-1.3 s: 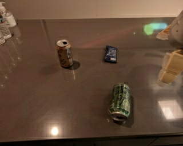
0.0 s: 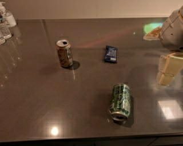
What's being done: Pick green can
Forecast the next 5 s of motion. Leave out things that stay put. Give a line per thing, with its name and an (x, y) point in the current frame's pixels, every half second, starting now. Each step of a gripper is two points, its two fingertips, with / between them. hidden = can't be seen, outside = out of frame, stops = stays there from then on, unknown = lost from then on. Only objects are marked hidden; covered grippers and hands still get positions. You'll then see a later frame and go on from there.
green soda can: (120, 102) (120, 102) (120, 102) (120, 102) (120, 102) (120, 102) (120, 102) (120, 102) (119, 100) (118, 90) (116, 74)
robot gripper: (144, 38)/(158, 88) (128, 46)/(153, 95) (112, 56)/(149, 105) (104, 70)/(148, 111) (97, 83)/(147, 118) (95, 89)/(146, 120) (94, 93)/(145, 119) (102, 99)/(135, 115) (106, 99)/(130, 110) (104, 88)/(129, 101) (100, 71)/(127, 87)

